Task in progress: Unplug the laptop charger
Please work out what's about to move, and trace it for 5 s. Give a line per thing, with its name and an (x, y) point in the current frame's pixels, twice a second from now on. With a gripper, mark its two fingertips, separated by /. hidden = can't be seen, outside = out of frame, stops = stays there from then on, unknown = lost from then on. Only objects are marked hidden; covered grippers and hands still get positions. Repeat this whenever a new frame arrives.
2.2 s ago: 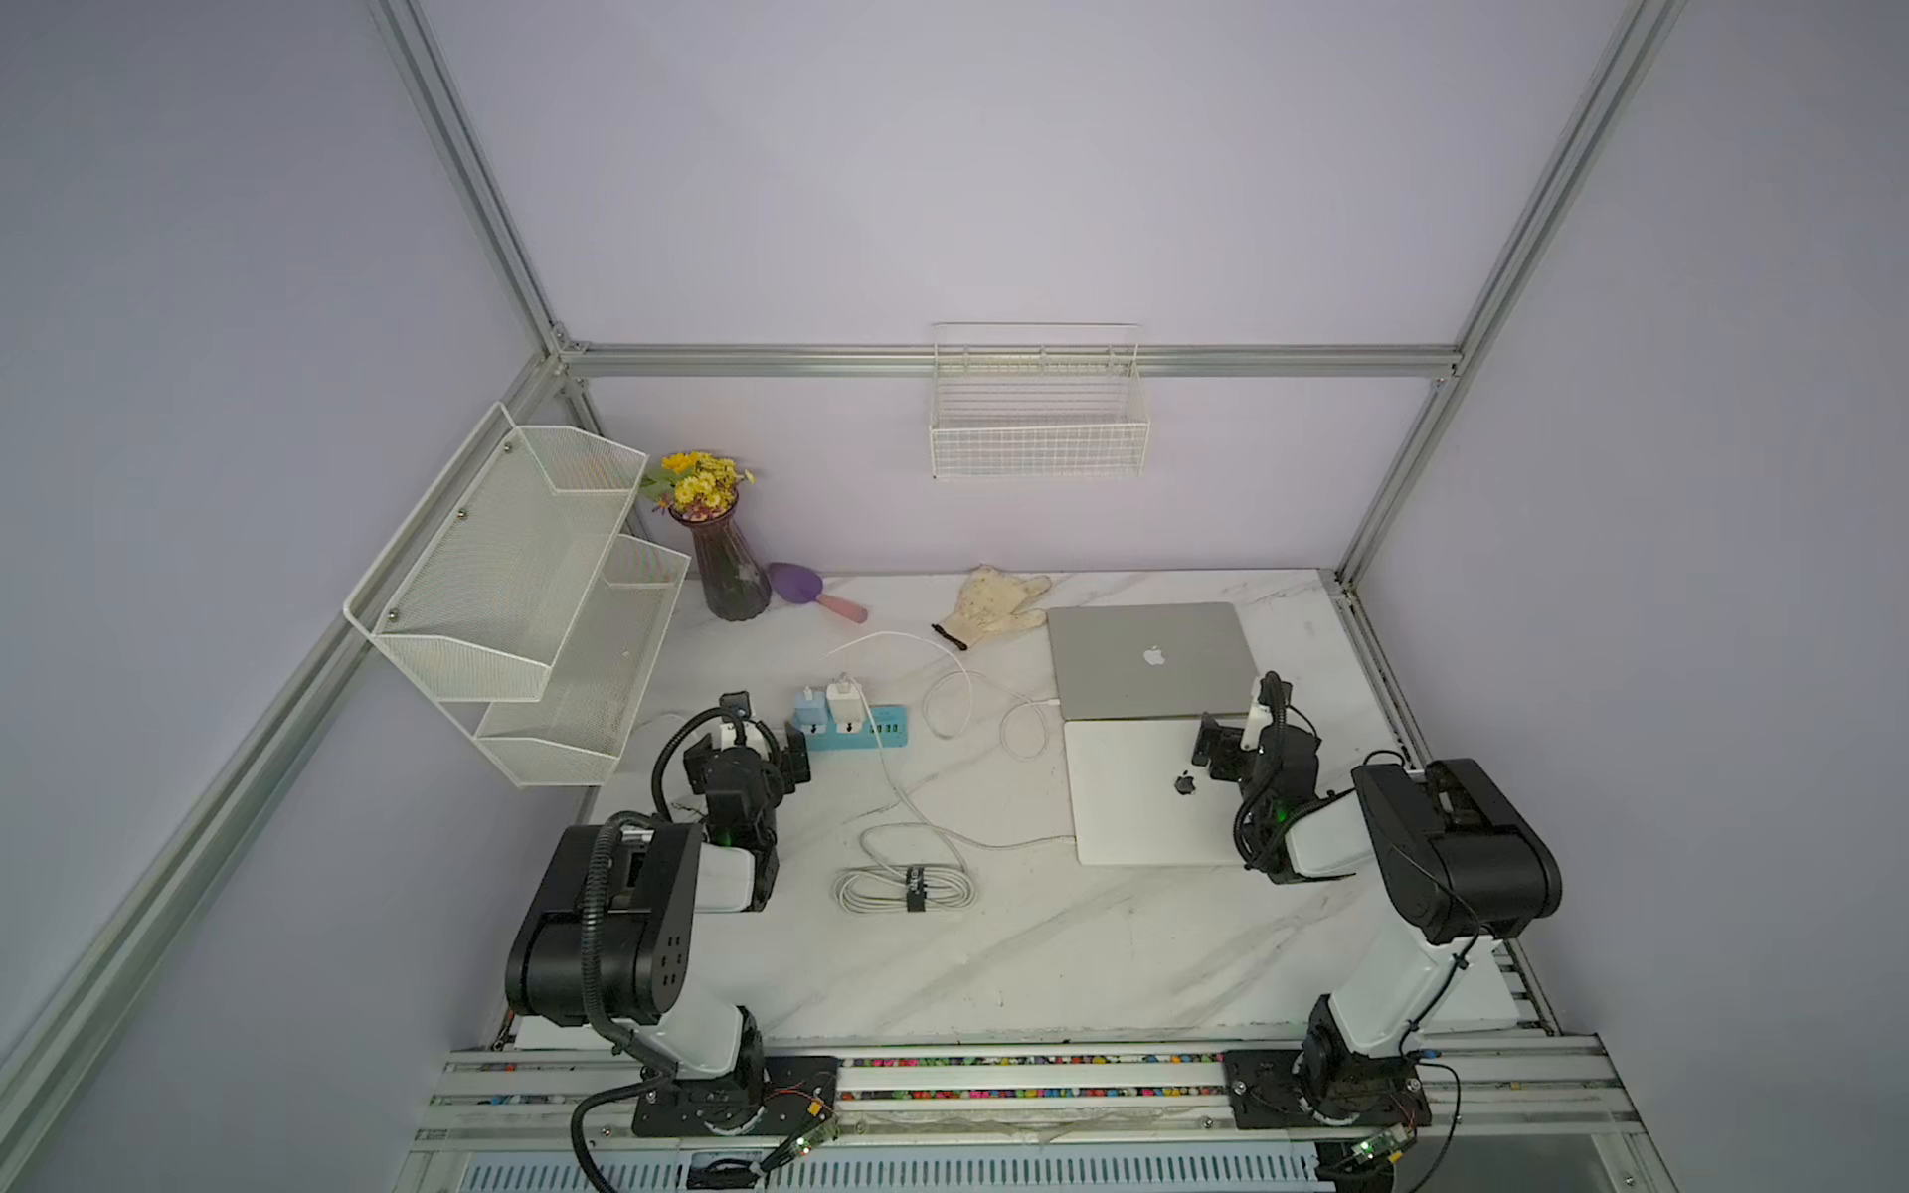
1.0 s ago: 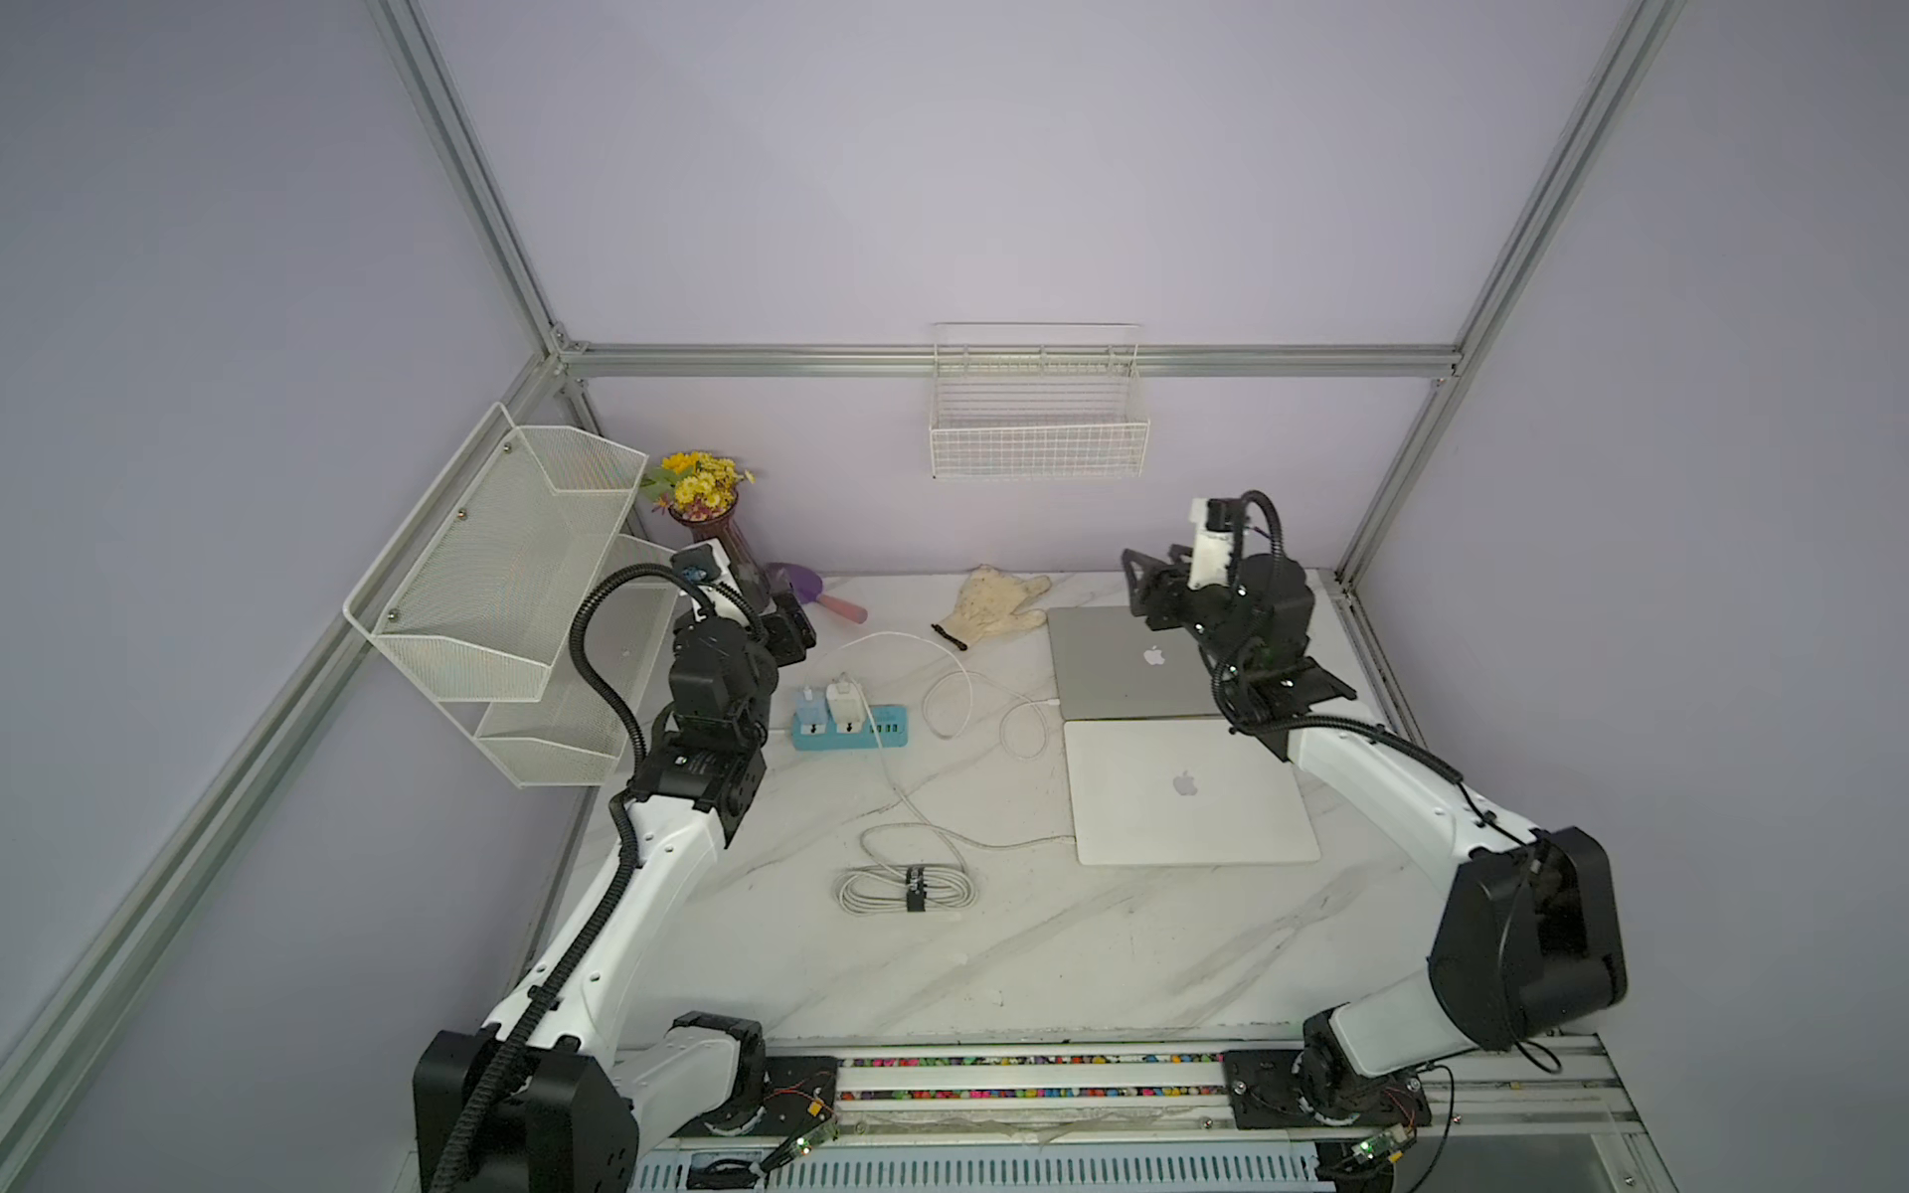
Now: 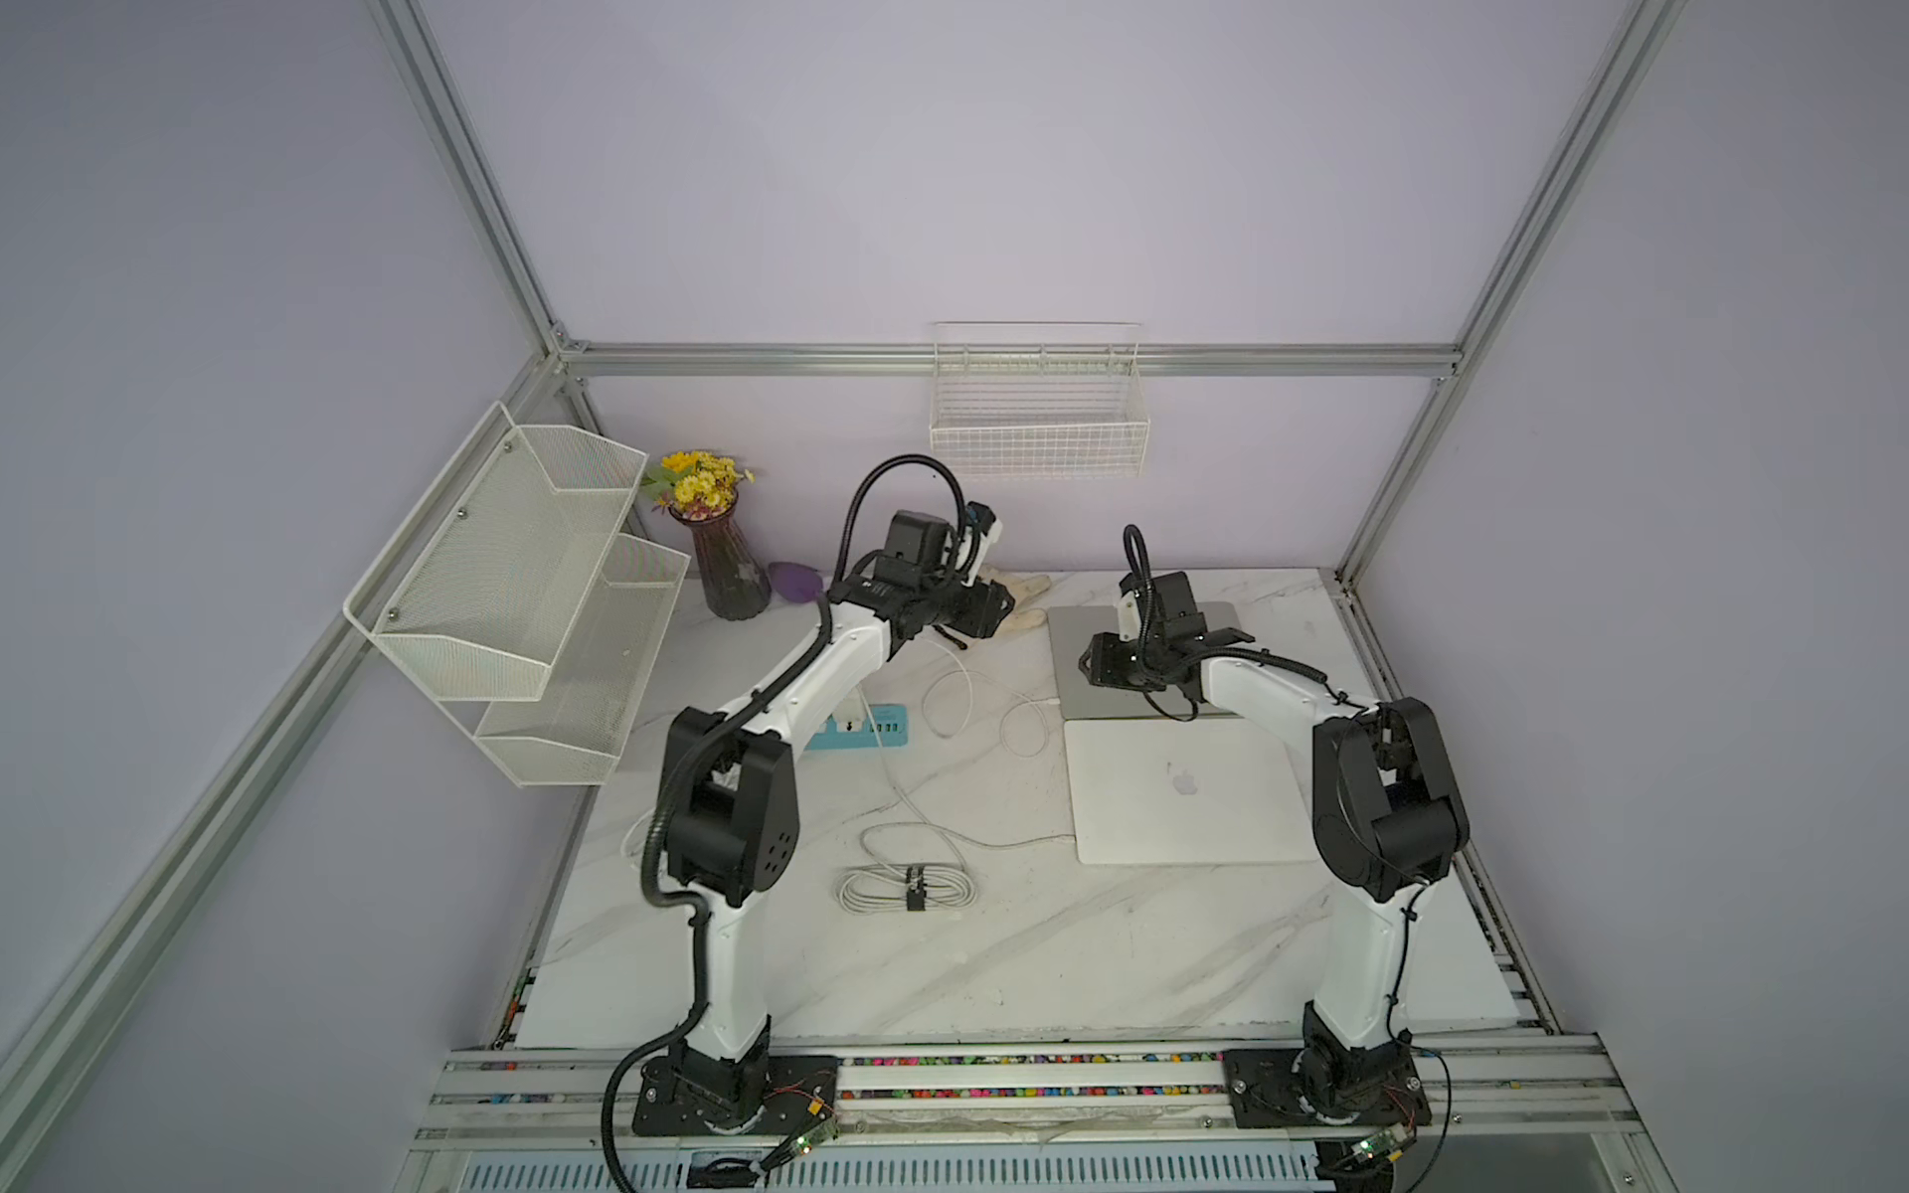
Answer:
light silver laptop: (1187, 790) (1187, 790) (1187, 790) (1187, 790) (1187, 790) (1187, 790) (1187, 790) (1187, 790) (1194, 790) (1215, 793) (1229, 796)
robot's left gripper: (981, 588)/(1015, 602) (1017, 612)/(1044, 632) (1034, 712)/(1058, 744) (1047, 784)/(1064, 824) (1039, 796)/(1052, 836) (1045, 823)/(1056, 861) (1049, 839)/(1050, 841) (1050, 841)/(1051, 843) (1050, 841)/(1050, 843) (1039, 837)/(1039, 839) (1042, 749)/(1065, 795)
robot's right gripper: (1082, 663)/(1108, 668) (1091, 677)/(1117, 681) (1106, 707)/(1128, 710) (1111, 739)/(1137, 743) (1113, 757)/(1140, 764) (1099, 764)/(1131, 769) (1074, 765)/(1121, 769) (1055, 760)/(1104, 758) (1074, 769)/(1120, 761) (1111, 769)/(1155, 759) (1090, 745)/(1138, 739)

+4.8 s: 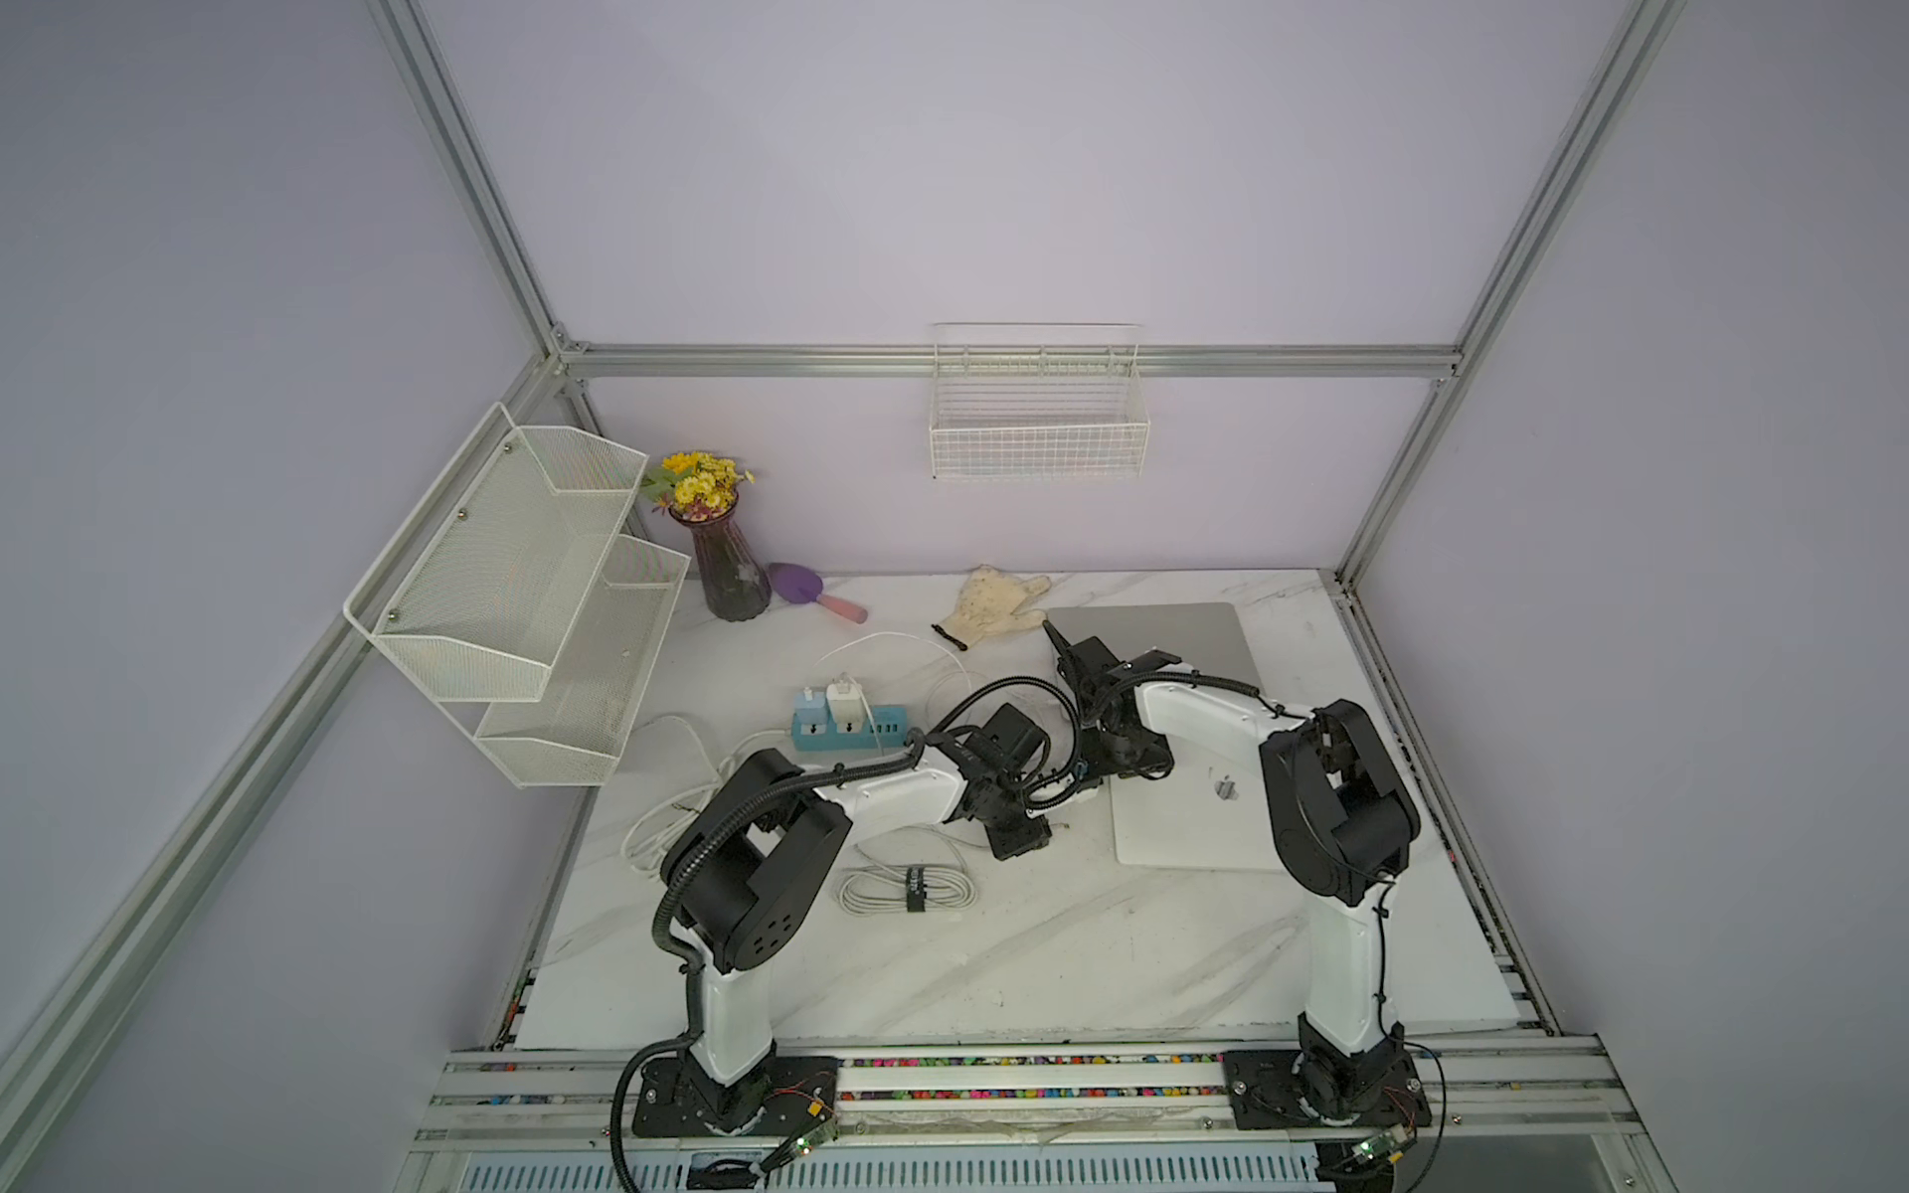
robot's left gripper: (1036, 816)/(1046, 844) (872, 625)/(924, 644) (762, 705)/(793, 689) (766, 726)/(798, 705) (786, 706)/(820, 685) (789, 700)/(827, 676) stops
robot's right gripper: (1102, 774)/(1148, 764) (1064, 659)/(1106, 657) (895, 667)/(918, 654) (849, 680)/(874, 665) (842, 686)/(869, 669) (845, 688)/(872, 670) (853, 706)/(880, 689) (855, 704)/(883, 686) (840, 667)/(864, 652) (842, 677)/(863, 663) (852, 690)/(854, 689)

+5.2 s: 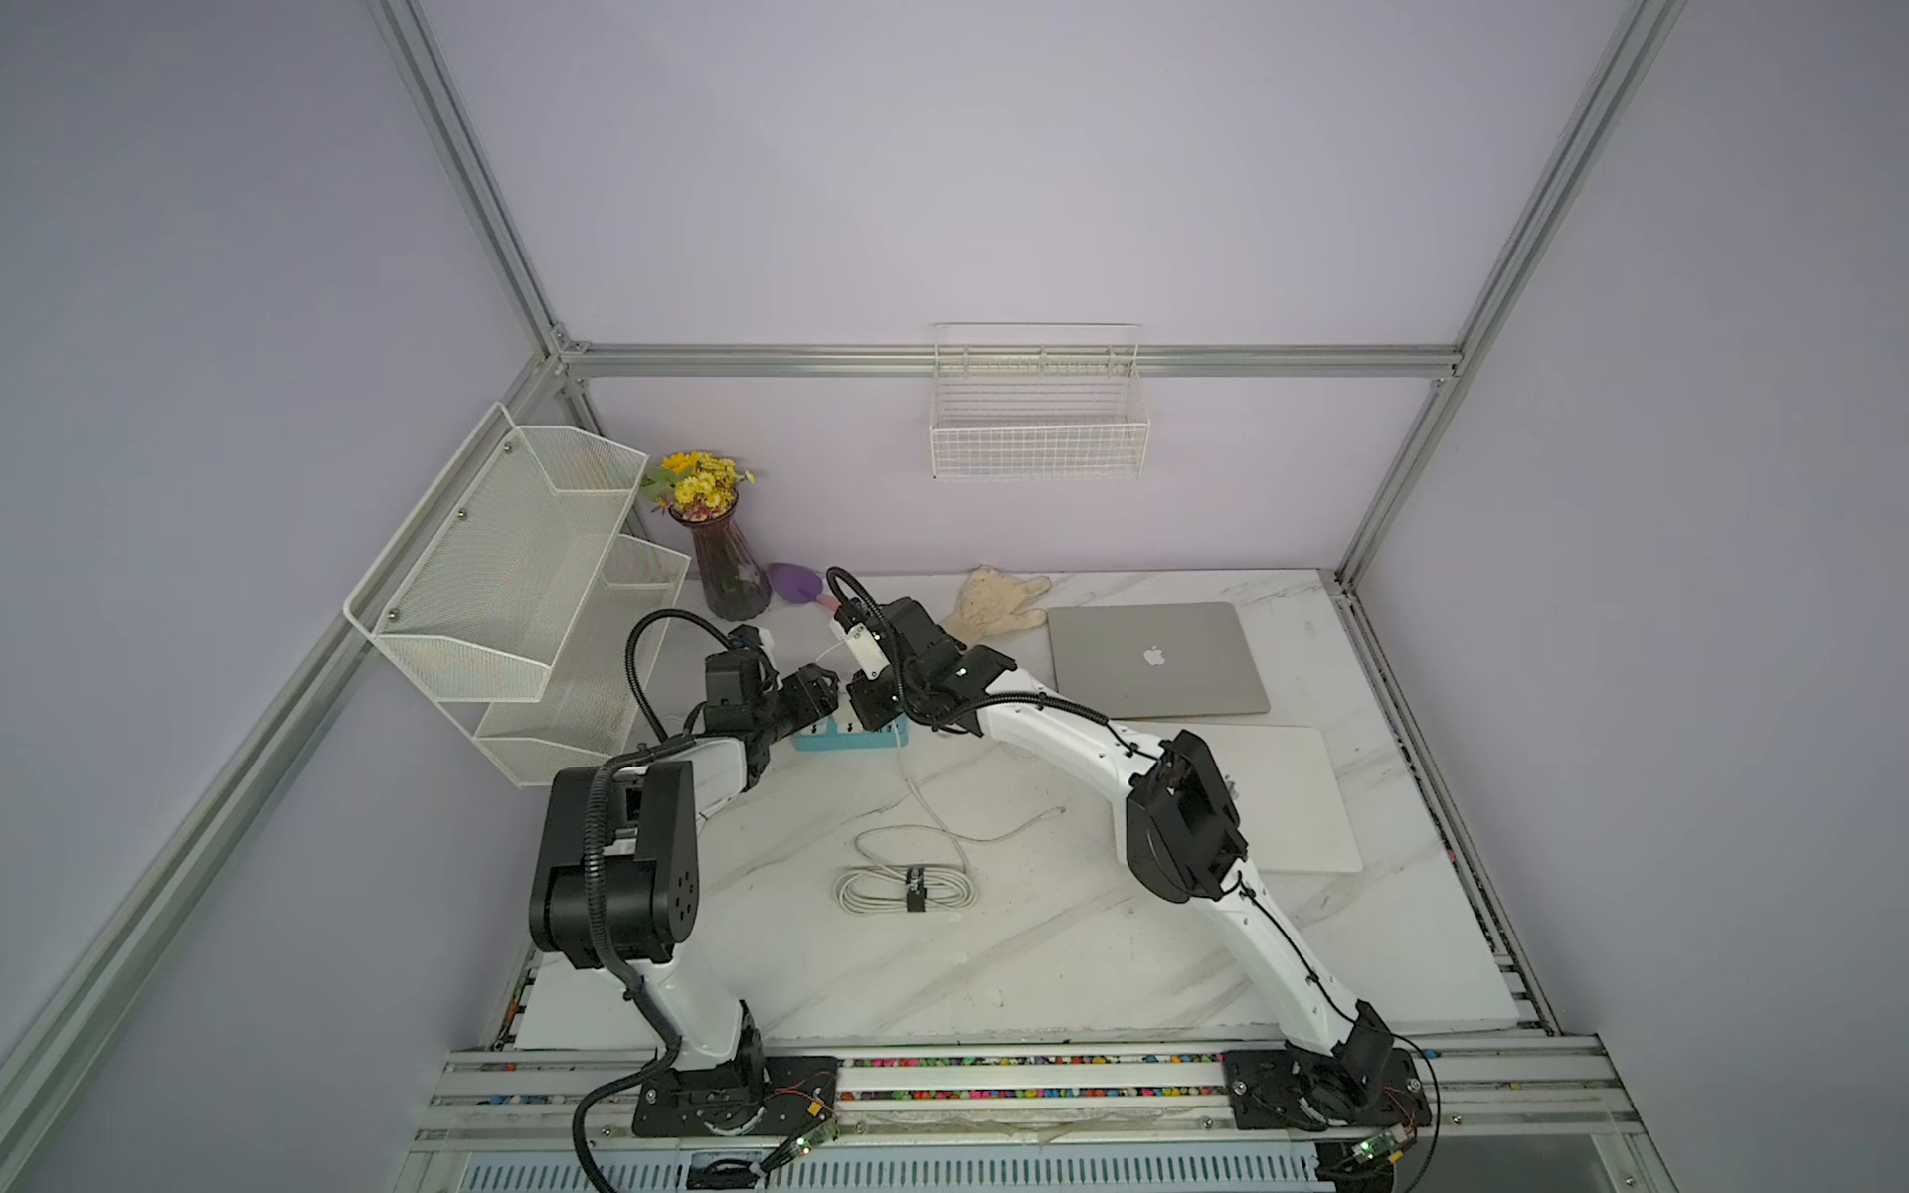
white charger brick: (847, 704) (851, 705) (855, 708) (864, 719) (877, 743) (876, 754) stops
blue power strip: (850, 728) (854, 731) (858, 732) (866, 745) (874, 774) stops
bundled charging cable: (913, 868) (913, 868) (913, 868) (913, 867) (913, 864) (934, 858) (956, 863) (951, 883) stops
robot's left gripper: (799, 700)/(837, 680) (802, 698)/(840, 680) (806, 695)/(844, 678) (812, 694)/(851, 679) (818, 719)/(858, 706) (815, 728)/(856, 716) (814, 750)/(857, 738) (810, 754)/(857, 741) (790, 725)/(843, 711) (790, 739)/(841, 720) (805, 753)/(849, 738)
robot's right gripper: (851, 690)/(853, 689) (851, 692)/(853, 690) (850, 692)/(853, 690) (853, 691)/(856, 689) (855, 662)/(857, 661) (942, 657)/(944, 656) (1063, 722)/(1065, 722) (1050, 746)/(1062, 747) (1062, 678)/(1098, 679) (885, 777)/(912, 743) (866, 760)/(890, 721)

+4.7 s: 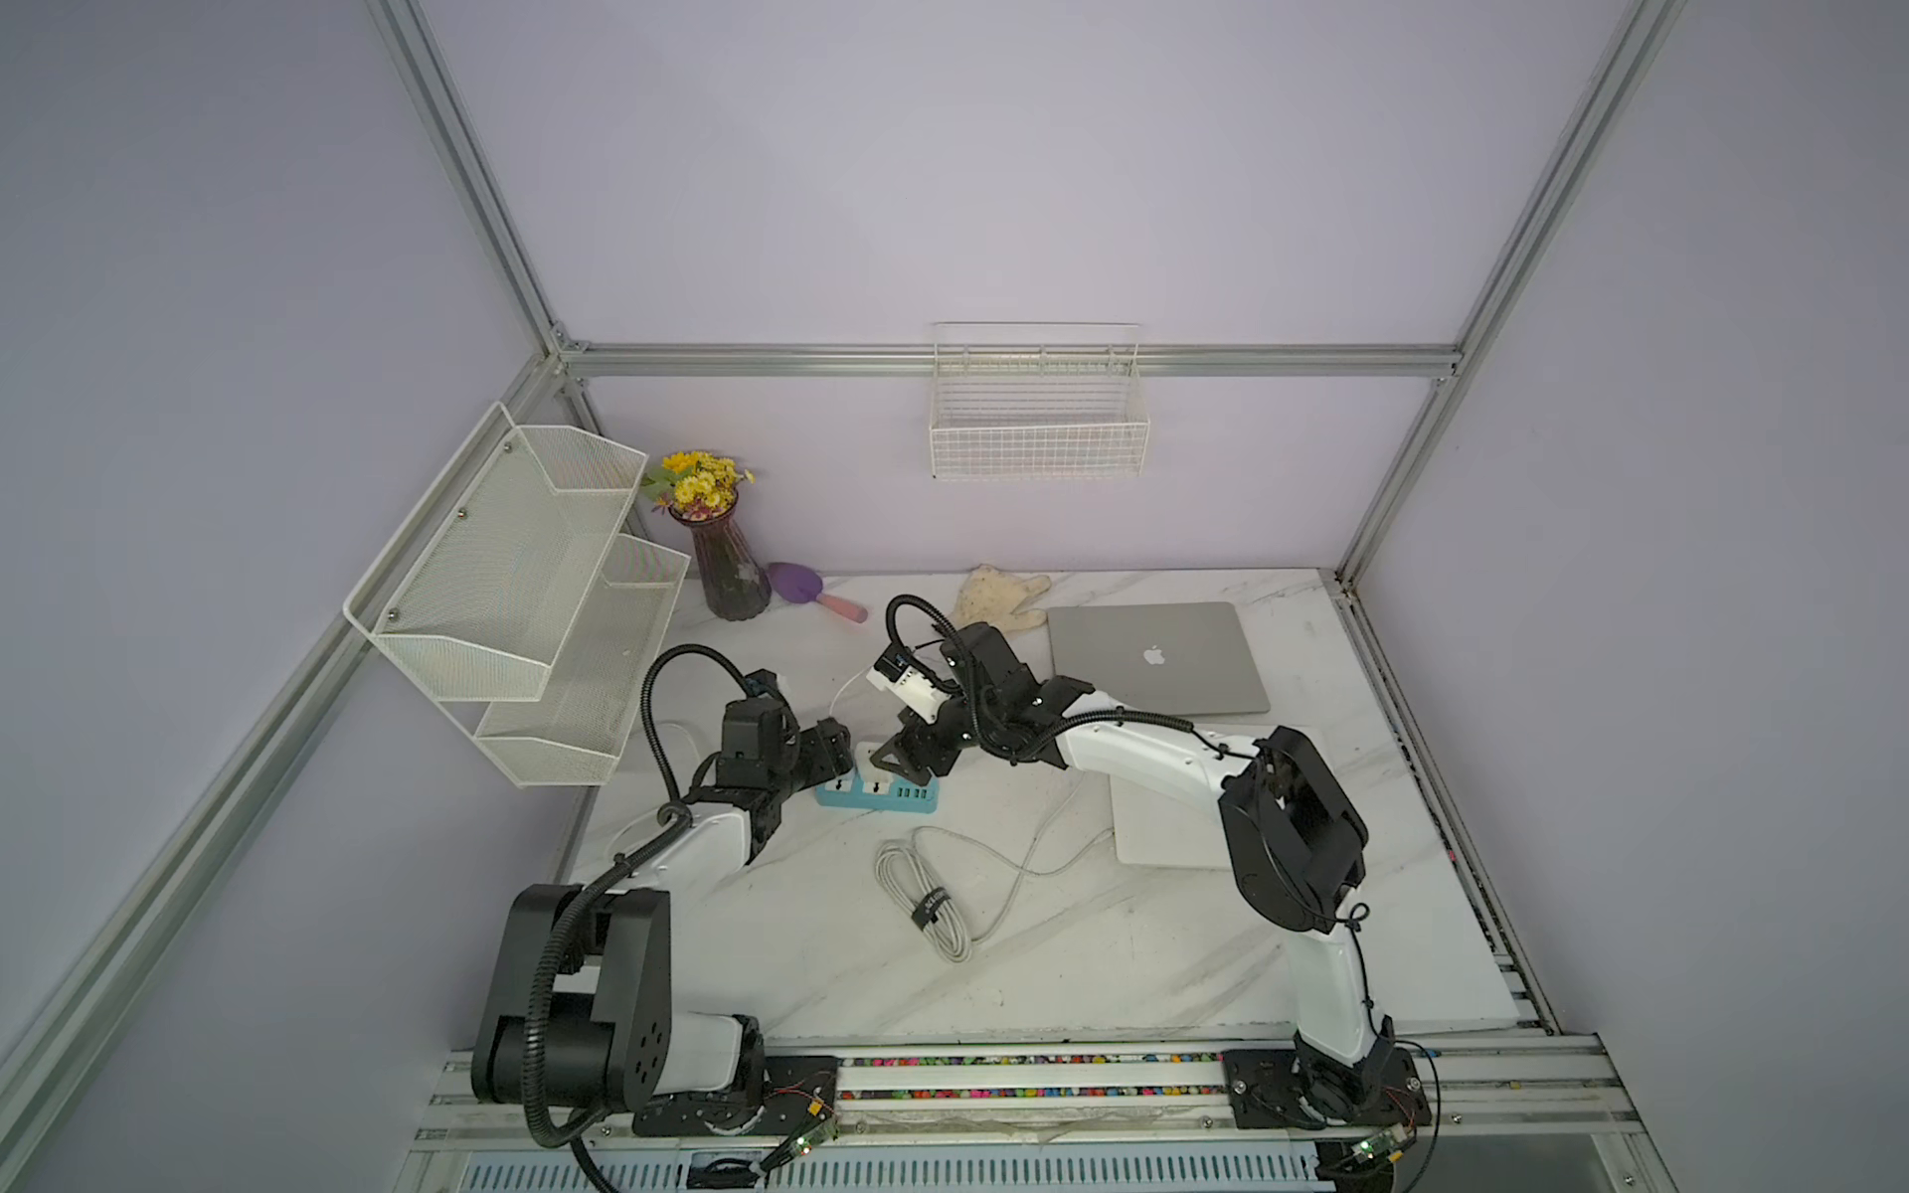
white charger brick: (874, 764) (874, 764) (871, 766) (871, 769) (873, 772) (874, 749) (922, 716) (981, 752) (1011, 793) (1017, 814) (1017, 814)
robot's right gripper: (873, 762)/(899, 722) (867, 762)/(884, 730) (862, 767)/(883, 727) (868, 770)/(875, 755) (870, 778)/(876, 762) (863, 763)/(870, 745) (893, 734)/(901, 719) (1000, 727)/(1011, 723) (1006, 782)/(1016, 780) (1013, 776)/(1044, 770) (1062, 726)/(1103, 727)

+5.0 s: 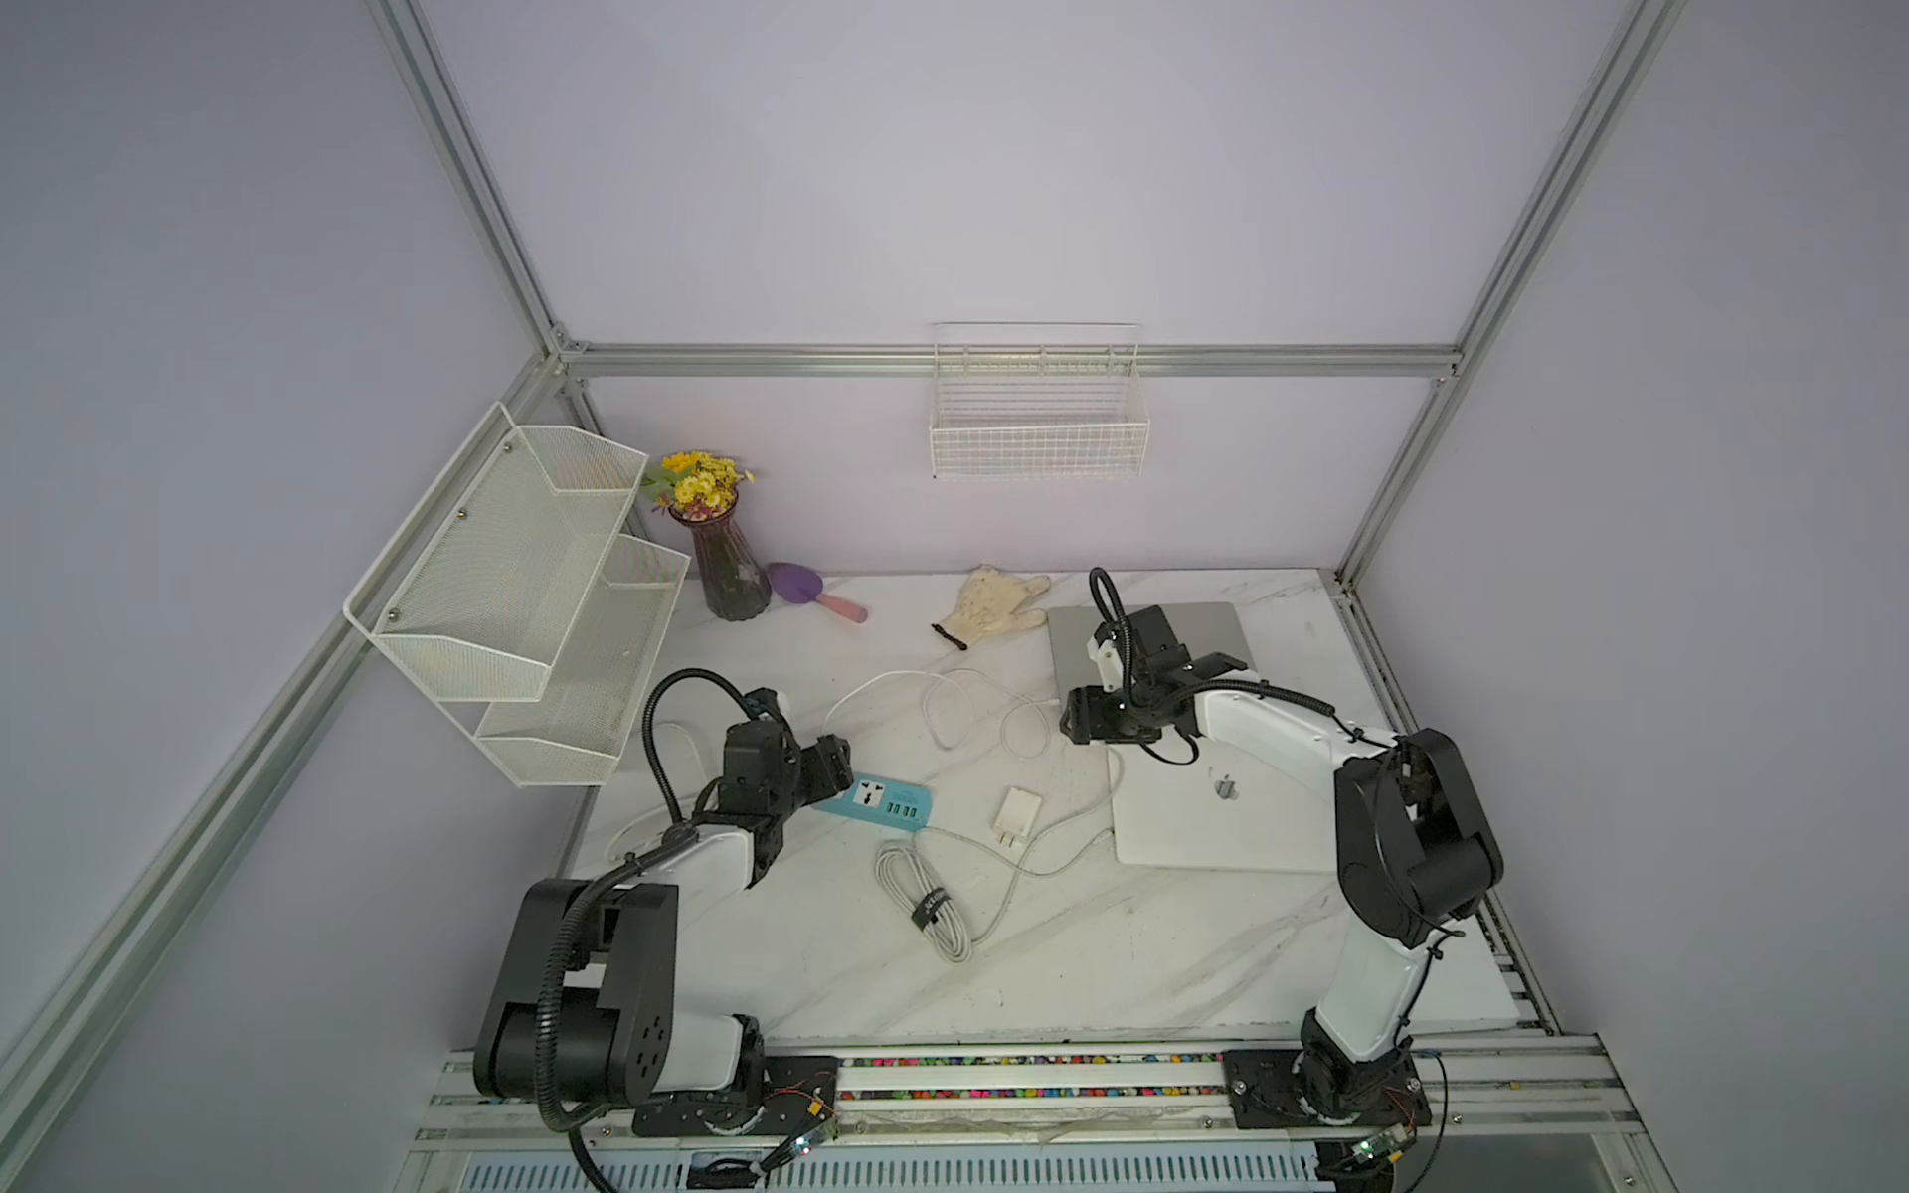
robot's left gripper: (798, 762)/(847, 746) (798, 762)/(847, 746) (798, 762)/(847, 746) (789, 762)/(843, 744) (773, 714)/(826, 695) (857, 503)/(911, 508) (1028, 632)/(1060, 650) (1037, 674)/(1058, 692) (1034, 692)/(1048, 710) (1033, 700)/(1034, 701) (1027, 698)/(1028, 699)
robot's right gripper: (1062, 726)/(1103, 727) (1077, 792)/(1104, 790) (1053, 875)/(1076, 870) (1024, 793)/(1051, 786) (987, 693)/(1009, 689) (1042, 639)/(1062, 643) (1097, 655)/(1116, 663) (1102, 645)/(1119, 654) (1084, 642)/(1108, 649) (1069, 652)/(1102, 660) (1055, 644)/(1101, 650)

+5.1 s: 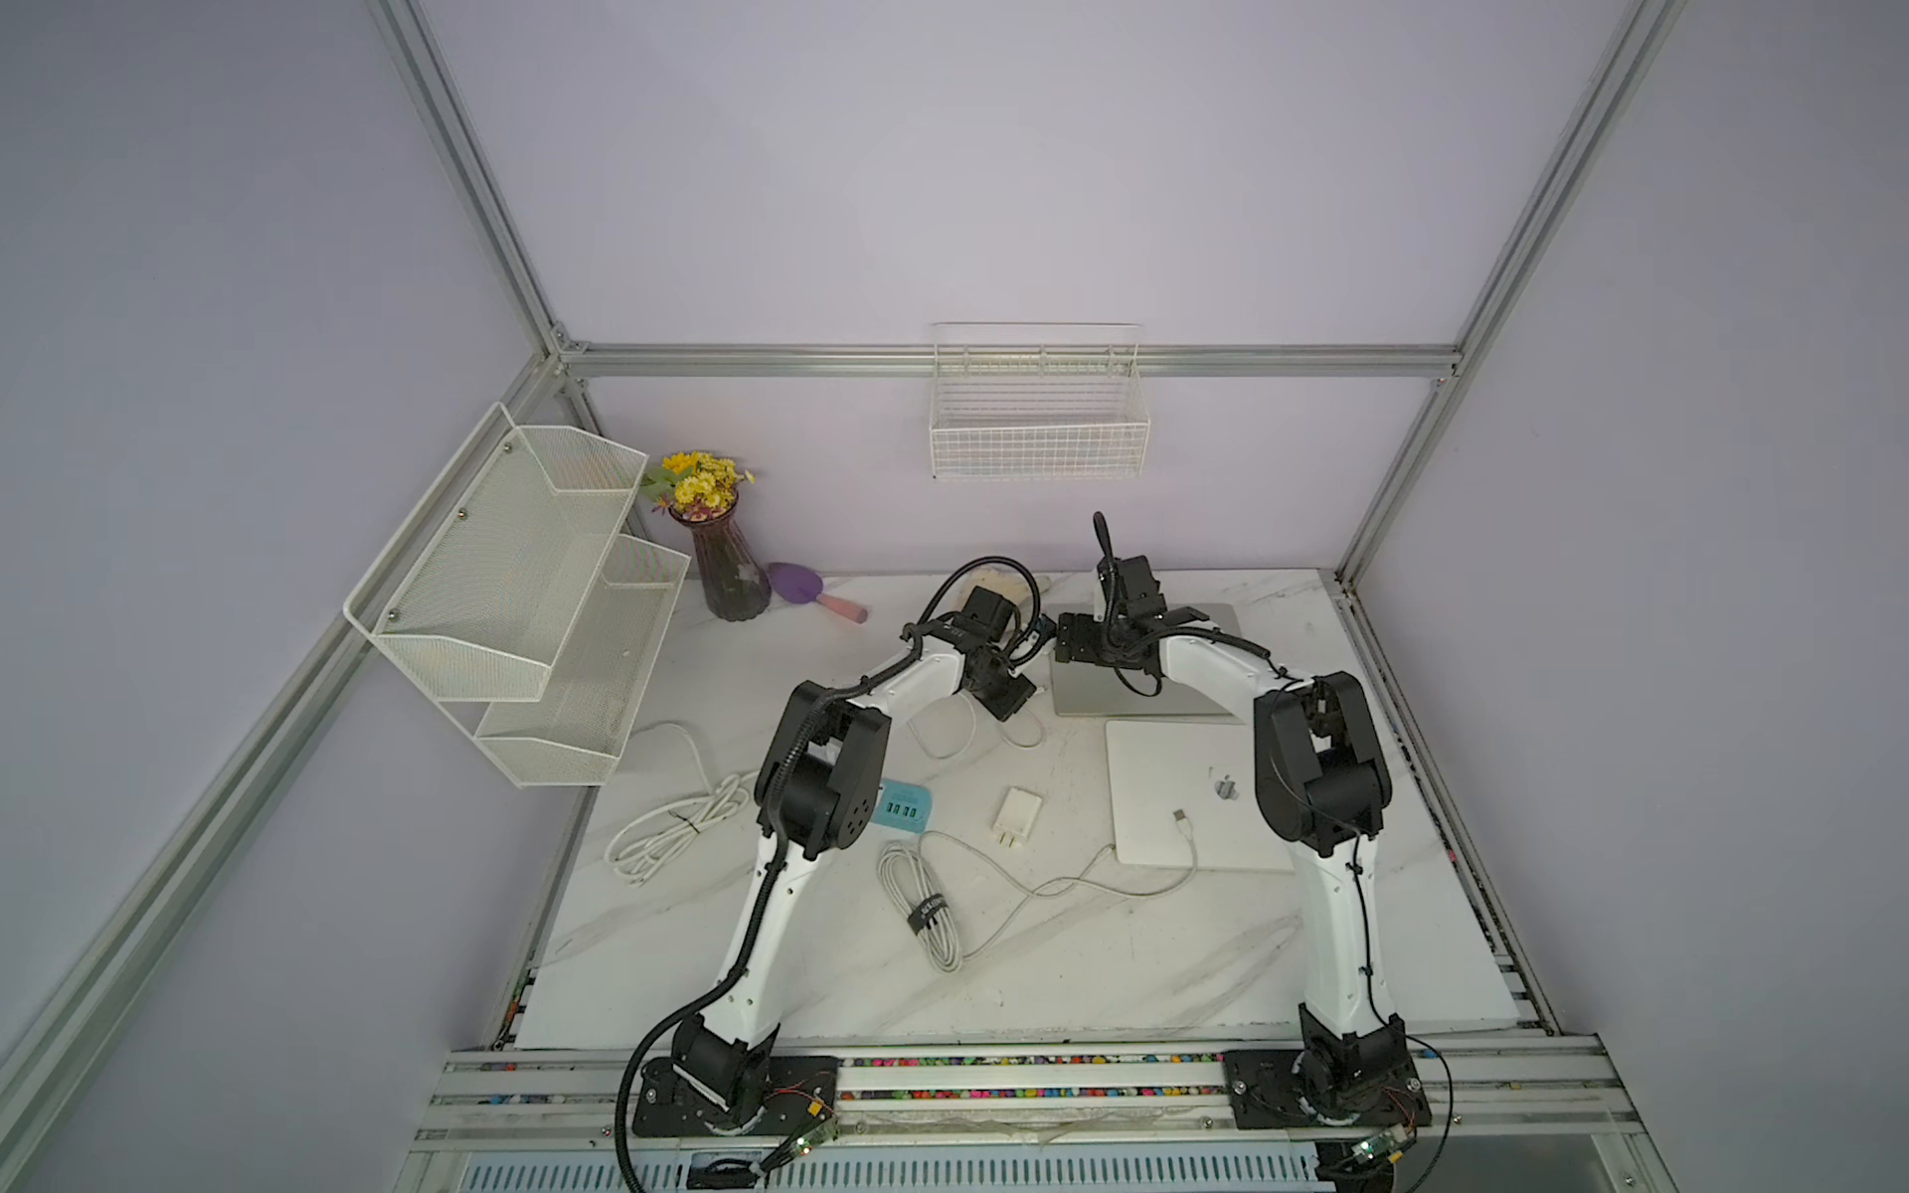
robot's left gripper: (1023, 698)/(1024, 699) (1027, 705)/(1028, 706) (1002, 706)/(1004, 709) (965, 612)/(1006, 643) (748, 658)/(781, 641) (769, 752)/(781, 741) (786, 760)/(787, 759) (794, 764)/(795, 763) (790, 778)/(796, 774) (773, 752)/(791, 731) (784, 790)/(804, 765)
robot's right gripper: (1053, 644)/(1101, 649) (1064, 664)/(1110, 669) (1070, 660)/(1115, 667) (1100, 607)/(1147, 622) (917, 607)/(941, 595) (929, 695)/(938, 691) (940, 823)/(941, 823) (930, 811)/(931, 810) (929, 783)/(930, 783) (928, 733)/(929, 733) (922, 741)/(923, 741)

